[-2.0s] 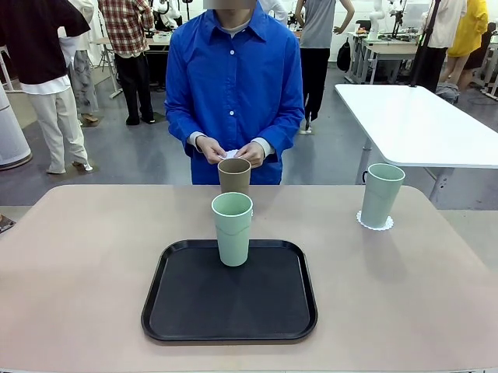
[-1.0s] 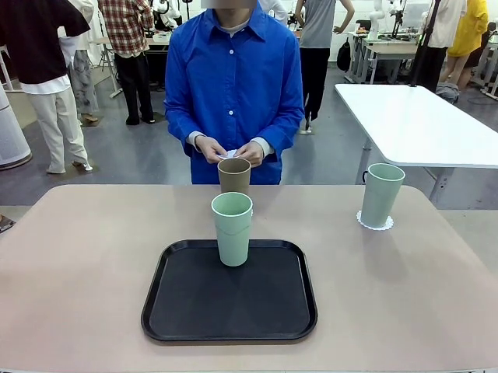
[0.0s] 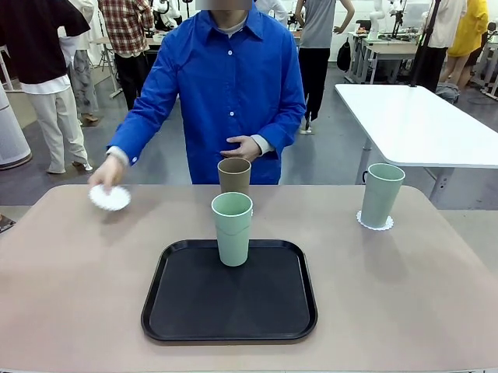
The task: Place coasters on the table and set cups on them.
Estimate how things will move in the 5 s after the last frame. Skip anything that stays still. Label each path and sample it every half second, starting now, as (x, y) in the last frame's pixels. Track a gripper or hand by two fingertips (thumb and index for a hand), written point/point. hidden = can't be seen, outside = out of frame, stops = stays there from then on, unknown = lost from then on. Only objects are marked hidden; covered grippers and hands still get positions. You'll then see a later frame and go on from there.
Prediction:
white scalloped paper coaster: (110, 197) (76, 223) (79, 228) stops
hand on the left: (107, 191)/(93, 190) (73, 222)/(58, 214) (82, 207)/(67, 207) (204, 160)/(204, 168) (227, 151)/(230, 161) (228, 153)/(231, 162) (233, 155)/(236, 165) (235, 160)/(238, 170) (233, 166)/(237, 178) (232, 169)/(235, 180) (232, 169)/(234, 181)
hand on the right: (226, 140)/(220, 152) (228, 140)/(223, 155) (223, 141)/(217, 156) (215, 143)/(213, 156) (211, 145)/(211, 156) (212, 147)/(212, 158) (221, 150)/(220, 161) (229, 156)/(226, 168) (233, 163)/(230, 176) (235, 167)/(233, 179) (236, 168)/(233, 180)
robot's left gripper: outside outside outside outside outside (55, 172)/(64, 177) (123, 230)/(127, 211) (133, 239)/(137, 219) (134, 237)/(139, 217) (174, 219)/(180, 197) (167, 211)/(177, 190)

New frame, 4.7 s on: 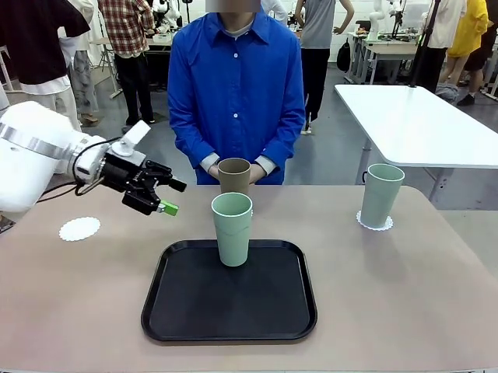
robot's left gripper: (178, 212)/(186, 189) (167, 216)/(176, 197) (174, 232)/(181, 213) (176, 230)/(185, 210) (191, 237)/(202, 215) (198, 239)/(208, 218) (210, 244)/(219, 223) (216, 245)/(225, 223) (223, 248)/(233, 226) (233, 253)/(243, 231) (244, 243)/(246, 238)

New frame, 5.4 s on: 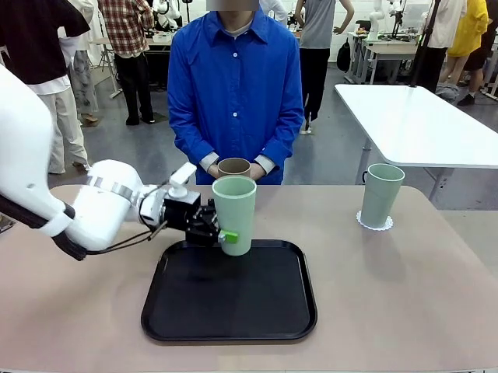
light green cup: (235, 214) (241, 157) (216, 152) (93, 111) (30, 108) (23, 115) (24, 117) (35, 133) (54, 167) (58, 184) (64, 198)
robot's left gripper: (240, 236)/(248, 216) (247, 187)/(256, 166) (221, 180)/(230, 160) (107, 134)/(109, 117) (47, 125)/(44, 113) (41, 129)/(34, 120) (41, 130)/(35, 121) (56, 149)/(53, 140) (66, 185)/(67, 172) (70, 200)/(72, 186) (74, 213)/(79, 199)

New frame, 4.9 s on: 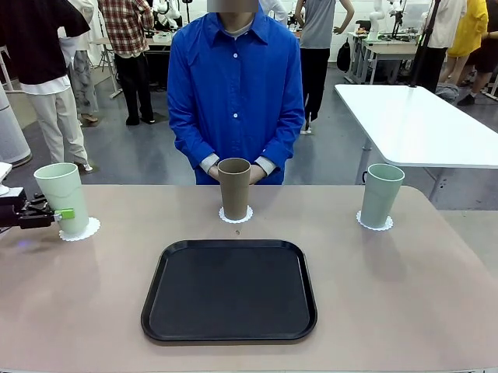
robot's left gripper: (74, 212)/(78, 199) (74, 212)/(80, 199) (74, 215)/(80, 201) (71, 218)/(81, 200) (73, 220)/(82, 203) (77, 221)/(84, 204) (75, 224)/(83, 204) (75, 224)/(83, 204) (70, 221)/(78, 202) (66, 222)/(75, 204) (63, 227)/(73, 208)

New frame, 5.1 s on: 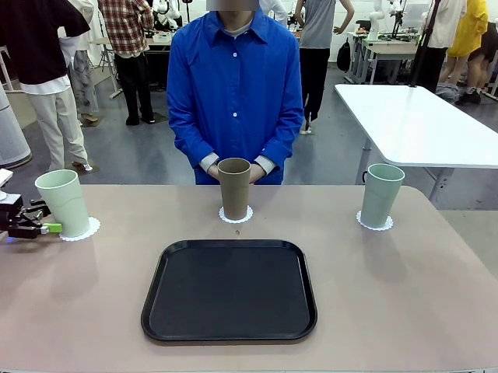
robot's left gripper: (62, 227)/(72, 209) (52, 226)/(62, 208) (17, 217)/(26, 197) (1, 195)/(7, 177) (2, 201)/(12, 176) (1, 202)/(10, 176) (1, 202)/(10, 176) outside outside outside outside

